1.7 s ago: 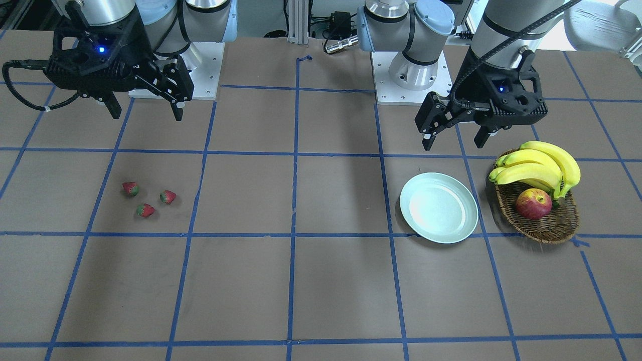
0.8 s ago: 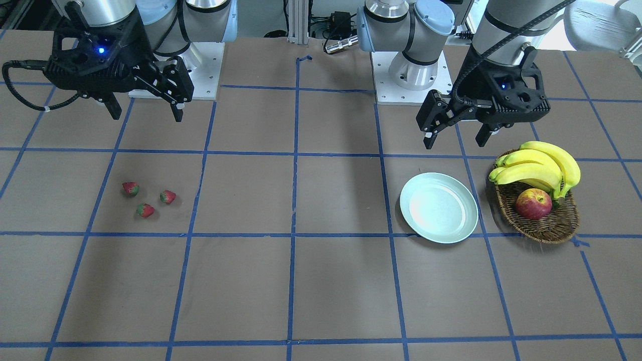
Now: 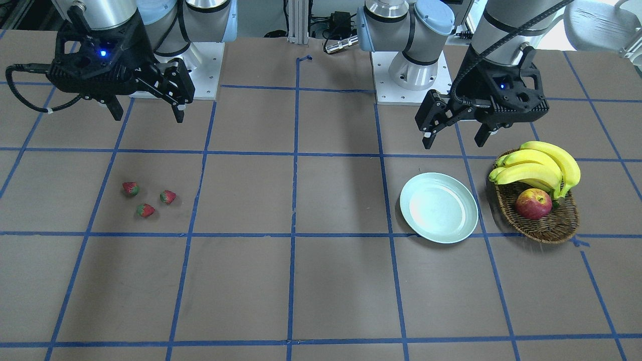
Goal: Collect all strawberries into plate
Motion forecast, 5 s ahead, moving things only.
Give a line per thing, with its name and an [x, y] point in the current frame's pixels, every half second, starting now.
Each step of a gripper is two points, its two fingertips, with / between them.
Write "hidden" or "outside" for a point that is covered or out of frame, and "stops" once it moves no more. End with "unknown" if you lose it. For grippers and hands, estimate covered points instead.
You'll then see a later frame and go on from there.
red strawberry: [167, 198] [167, 198] [167, 198] [167, 198] [167, 198] [167, 198] [167, 199] [167, 200] [192, 200] [240, 200] [288, 200]
robot's left gripper: [475, 143]/[428, 146] [473, 147]/[426, 149] [471, 147]/[424, 149] [470, 145]/[423, 147] [473, 137]/[425, 138] [475, 130]/[426, 132] [479, 122]/[430, 124] [485, 116]/[435, 119] [482, 117]/[432, 119] [479, 120]/[430, 123] [478, 123]/[429, 125]
robot's right gripper: [179, 119]/[124, 117] [180, 119]/[125, 117] [180, 122]/[125, 120] [176, 148]/[129, 144] [179, 186]/[141, 181] [189, 196]/[154, 190] [186, 197]/[155, 192] [178, 198]/[165, 195] [182, 203]/[170, 201] [249, 199]/[238, 198] [309, 196]/[298, 195]

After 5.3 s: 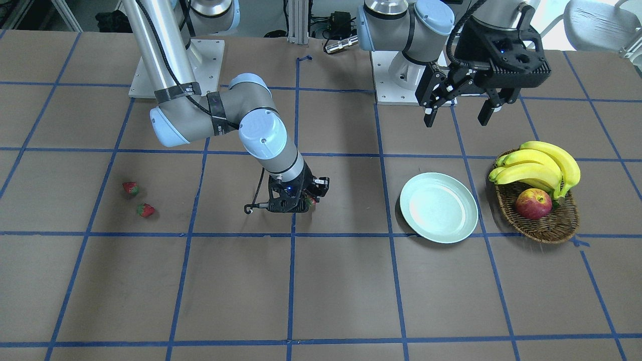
red strawberry: [145, 211] [145, 211] [145, 211] [146, 211] [147, 211] [148, 212] [160, 215] [194, 213] [227, 210] [248, 205] [277, 207]
robot's left gripper: [479, 123]/[430, 125] [479, 124]/[430, 125] [469, 132]/[421, 133] [420, 169]/[375, 167] [377, 209]/[337, 209] [348, 212]/[312, 215] [345, 207]/[314, 209] [339, 207]/[315, 209] [334, 207]/[321, 208] [365, 215]/[352, 215] [433, 215]/[420, 215]
robot's right gripper: [317, 198]/[306, 198] [316, 203]/[285, 204] [248, 223]/[211, 222] [175, 223]/[137, 222] [165, 211]/[131, 212] [159, 211]/[143, 211] [164, 215]/[149, 214] [209, 216]/[195, 214] [237, 210]/[224, 208] [265, 204]/[252, 202] [307, 206]/[295, 203]

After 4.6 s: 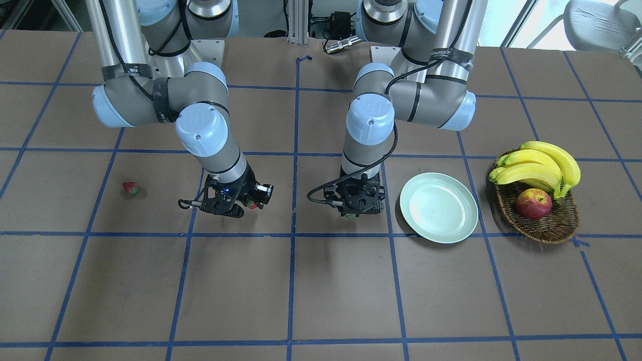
red strawberry: [252, 205] [282, 207] [310, 210] [308, 210] [305, 210] [305, 210] [305, 210] hidden hidden hidden hidden
red strawberry: [130, 189] [130, 189] [130, 189] hidden hidden hidden [133, 189] [145, 192] [168, 194] [224, 194] [259, 198]
robot's left gripper: [375, 216]/[363, 216] [440, 214]/[427, 214] [444, 205]/[431, 205] [454, 208]/[424, 207] [397, 202]/[363, 206] [343, 199]/[312, 206] [328, 203]/[299, 210] [324, 206]/[298, 212] [318, 210]/[302, 213] [322, 210]/[308, 212] [377, 212]/[362, 212]
robot's right gripper: [271, 203]/[258, 201] [311, 207]/[299, 204] [322, 210]/[295, 205] [272, 209]/[236, 207] [191, 200]/[154, 198] [147, 190]/[110, 189] [147, 191]/[115, 191] [144, 191]/[129, 191] [174, 197]/[160, 196] [232, 195]/[219, 192] [275, 192]/[262, 190]

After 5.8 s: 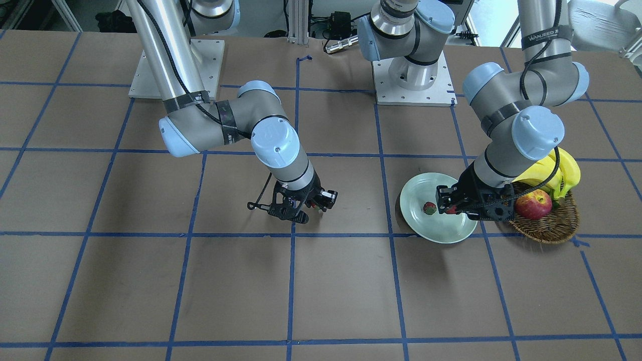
red strawberry: [451, 209] [451, 216] [450, 224] [449, 230] stops
red strawberry: [316, 206] hidden hidden hidden hidden hidden hidden hidden hidden [424, 222] [424, 222]
robot's left gripper: [457, 212]/[443, 212] [464, 213]/[440, 212] [423, 205]/[389, 208] [352, 195]/[319, 204] [339, 197]/[310, 206] [331, 197]/[313, 203] [341, 205]/[329, 207] [416, 212]/[404, 212] [435, 214]/[423, 213] [441, 214]/[422, 213] [468, 184]/[436, 181]
robot's right gripper: [329, 208]/[309, 203] [309, 209]/[274, 206] [230, 193]/[185, 190] [191, 145]/[139, 140] [191, 140]/[138, 136] [192, 128]/[139, 126] stops

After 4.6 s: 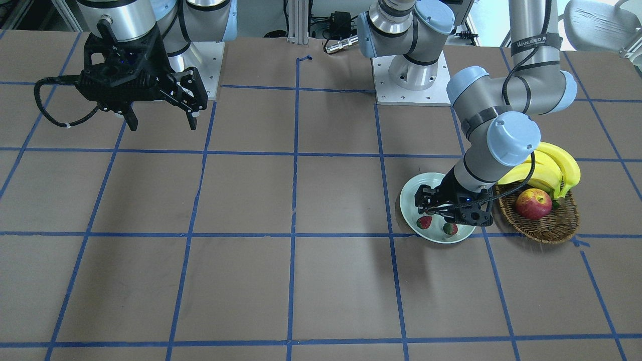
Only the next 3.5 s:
robot's left gripper: [446, 213]/[422, 211] [473, 174]/[440, 171] [474, 119]/[432, 115] [469, 120]/[424, 118] [473, 114]/[421, 115] stops

